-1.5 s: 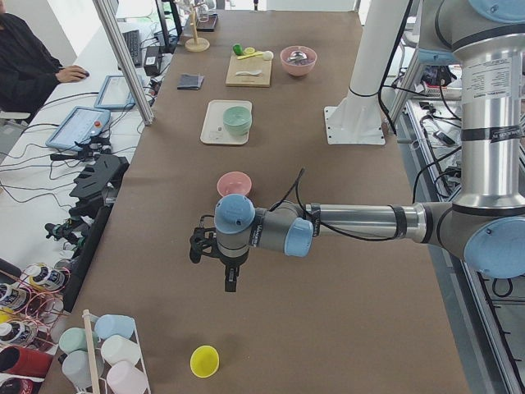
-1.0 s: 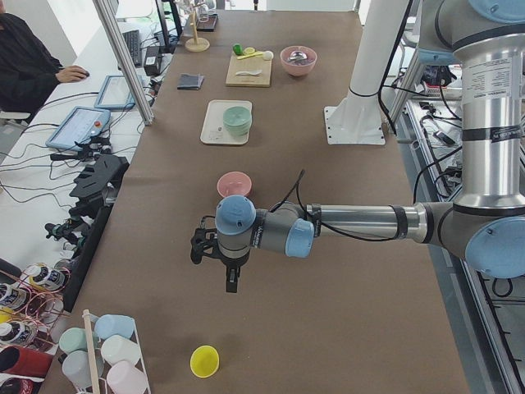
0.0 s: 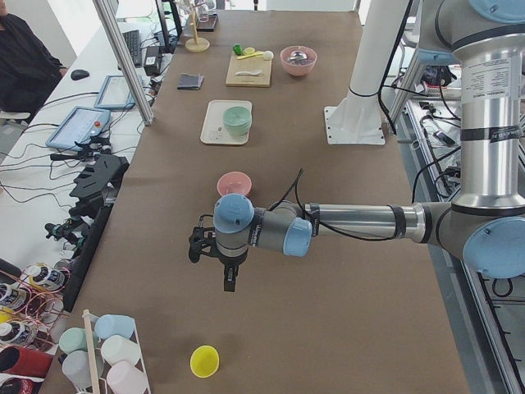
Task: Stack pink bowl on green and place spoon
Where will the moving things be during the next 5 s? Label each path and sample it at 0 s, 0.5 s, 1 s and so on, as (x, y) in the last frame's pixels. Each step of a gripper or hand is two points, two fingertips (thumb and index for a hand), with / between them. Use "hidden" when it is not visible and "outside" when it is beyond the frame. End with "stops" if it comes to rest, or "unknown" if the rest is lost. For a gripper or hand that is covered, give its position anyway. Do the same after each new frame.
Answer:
robot's left gripper: (231, 285)/(234, 256) (230, 285)/(234, 255) (227, 282)/(232, 253) (225, 278)/(230, 249) (222, 274)/(227, 245) (203, 253)/(211, 226) (208, 220)/(212, 195) (219, 206)/(221, 185) (227, 209)/(229, 189) (234, 203)/(234, 193) (236, 196)/(236, 195)

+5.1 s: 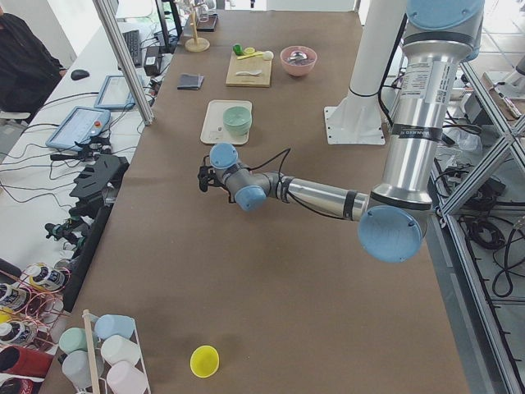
small pink bowl: hidden hidden (204, 137) (205, 137) (206, 136) (207, 134) (208, 131) (208, 129) (224, 118) (236, 112) (236, 114)
white spoon: (249, 73) (249, 73) (249, 73) (249, 73) (249, 73) (248, 71) (245, 68) (242, 65) (238, 60) (234, 57) (234, 57)
robot's left gripper: (234, 194)/(234, 193) (221, 173)/(221, 172) (212, 152)/(212, 151) (211, 147)/(210, 146) (211, 147)/(211, 146) (211, 147)/(211, 147) (212, 148)/(211, 147) (212, 143)/(211, 142) (228, 122)/(228, 122) (239, 120)/(239, 119) (239, 121)/(239, 120)
robot's right gripper: (252, 7)/(253, 2) (245, 10)/(247, 5) (242, 35)/(243, 28) (241, 60)/(241, 53) (244, 74)/(243, 67) (244, 76)/(244, 69) (244, 75)/(244, 73) (239, 70)/(239, 69) (231, 61)/(231, 59) stops

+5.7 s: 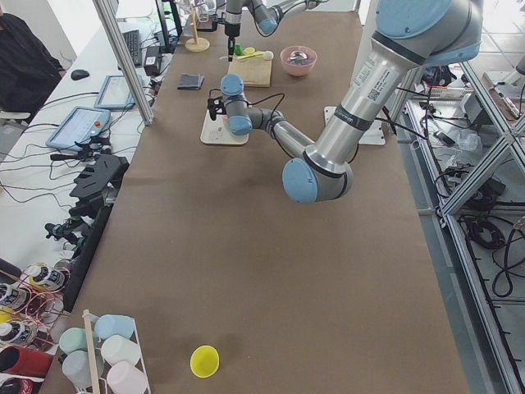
white spoon: (233, 57) (234, 70) (234, 82) (232, 95) (230, 107) (230, 112) stops
human hand on the left: outside outside outside outside outside outside outside outside (57, 81)/(57, 85) (53, 84)/(54, 88) (48, 87)/(50, 93)
robot's left gripper: (235, 128)/(233, 117) (220, 131)/(217, 112) (206, 151)/(204, 130) (205, 155)/(203, 134) (202, 155)/(200, 134) (177, 188)/(179, 165) (175, 242)/(183, 216) (191, 275)/(196, 247) (203, 268)/(205, 240) (228, 272)/(228, 243) (230, 278)/(229, 249)
robot's right gripper: (229, 61)/(229, 59) (229, 69)/(229, 68) (230, 90)/(231, 89) (223, 101)/(224, 100) (221, 101)/(225, 97) (220, 84)/(222, 76) (229, 42)/(227, 33) (247, 17)/(245, 10) (251, 10)/(250, 3) stops

